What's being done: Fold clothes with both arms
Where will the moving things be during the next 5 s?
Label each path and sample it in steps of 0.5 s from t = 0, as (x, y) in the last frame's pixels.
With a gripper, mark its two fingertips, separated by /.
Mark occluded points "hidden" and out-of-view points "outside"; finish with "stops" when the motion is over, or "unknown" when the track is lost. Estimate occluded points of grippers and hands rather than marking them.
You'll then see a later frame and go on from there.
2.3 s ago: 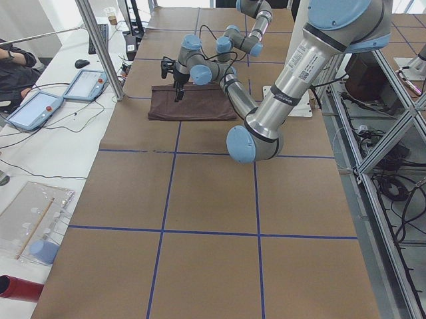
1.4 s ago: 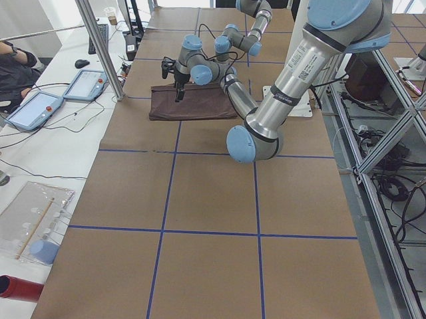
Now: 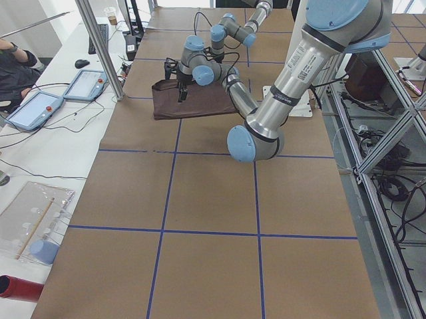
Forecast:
robot's left gripper: (180, 102)/(178, 89) (180, 102)/(178, 89) (180, 100)/(179, 87) (181, 93)/(180, 79) (182, 89)/(181, 75) stops
robot's right gripper: (220, 75)/(218, 64) (207, 73)/(205, 63) (193, 80)/(192, 70) (188, 83)/(186, 73) (191, 85)/(188, 76) (192, 87)/(190, 77) (191, 85)/(189, 76) (190, 85)/(188, 75) (190, 84)/(188, 74) (190, 83)/(188, 73) (188, 80)/(186, 71)

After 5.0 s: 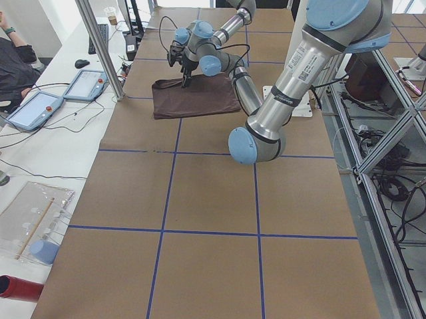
robot's left gripper: (183, 88)/(182, 74) (183, 87)/(183, 73) (191, 90)/(189, 75) (223, 100)/(216, 88) (238, 107)/(230, 98) (239, 109)/(231, 100) (241, 111)/(234, 103) (240, 111)/(233, 104) (240, 111)/(233, 105) (239, 110)/(234, 106) (237, 106)/(237, 106)
robot's right gripper: (188, 80)/(186, 70) (184, 71)/(181, 61) (180, 62)/(177, 54) (190, 59)/(189, 52) (198, 58)/(197, 53) (199, 59)/(198, 53) stops

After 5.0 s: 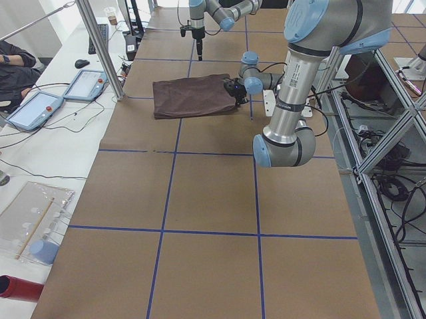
dark brown garment: (195, 96) (195, 97) (195, 97) (195, 97) (195, 97) (196, 97) (197, 97) (199, 97) (203, 98) (205, 99) (207, 101)
robot's left gripper: (237, 106)/(237, 106) (237, 106)/(237, 106) (237, 106)/(237, 106) (237, 105)/(237, 105) (237, 106)/(237, 105) (237, 106)/(237, 105) (237, 106)/(237, 106) (237, 105)/(237, 105) (248, 103)/(248, 103) (257, 99)/(257, 98) (240, 94)/(240, 94)
robot's right gripper: (201, 60)/(201, 54) (212, 68)/(215, 61) (223, 79)/(229, 72) (227, 82)/(234, 75) (228, 84)/(235, 76) (230, 84)/(234, 79) (232, 82)/(232, 82) (232, 82)/(232, 81) (240, 81)/(240, 80) (248, 81)/(249, 81) (226, 74)/(226, 74)

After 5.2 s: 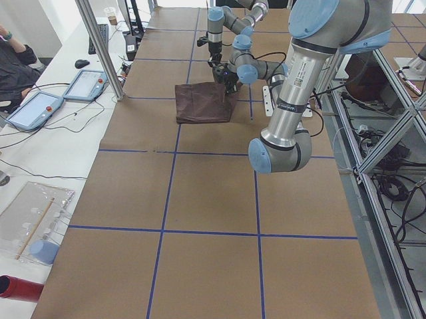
dark brown garment: (208, 101) (203, 102) (198, 102) stops
robot's left gripper: (227, 94)/(227, 94) (184, 109)/(184, 108) (165, 122)/(163, 113) (169, 116)/(166, 103) (178, 113)/(177, 105) (181, 109)/(180, 108) (187, 112)/(186, 109) (187, 114)/(186, 110) (185, 113)/(184, 109) (183, 114)/(182, 110) (183, 113)/(183, 113)
robot's right gripper: (215, 74)/(215, 73) (187, 85)/(188, 85) (176, 84)/(181, 80) (174, 80)/(181, 74) stops

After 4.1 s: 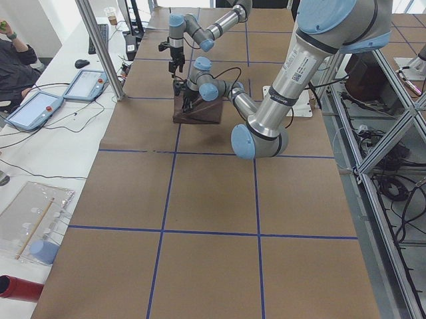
dark brown garment: (198, 102) (197, 103) (196, 103) (193, 105) (187, 110) stops
robot's left gripper: (184, 113)/(184, 109) (183, 114)/(182, 111) (182, 113)/(182, 113) (170, 115)/(170, 114) (163, 121)/(163, 121) (160, 122)/(160, 113) stops
robot's right gripper: (174, 78)/(181, 73) (174, 78)/(181, 73) (175, 78)/(182, 73) (175, 78)/(182, 73) (176, 78)/(182, 72) (184, 84)/(188, 78) (198, 97)/(199, 90) (202, 101)/(199, 94) (198, 101)/(195, 96) (199, 102)/(197, 98) (195, 98)/(195, 98)

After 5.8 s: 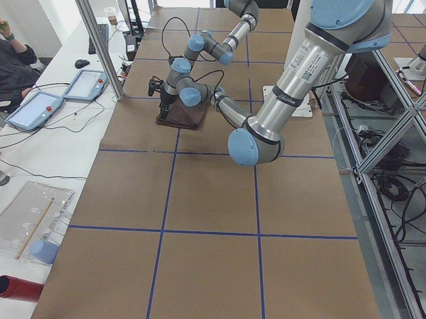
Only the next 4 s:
robot's left gripper: (160, 121)/(161, 108) (156, 120)/(157, 107) (149, 133)/(154, 119) (135, 179)/(149, 164) (146, 216)/(163, 198) (163, 232)/(177, 212) (171, 228)/(183, 206) (172, 227)/(184, 205) (177, 231)/(187, 209)
robot's right gripper: (178, 86)/(177, 84) (174, 80)/(172, 72) (177, 41)/(175, 33) (197, 9)/(194, 4) (205, 2)/outside (213, 2)/outside (217, 4)/(216, 0) stops

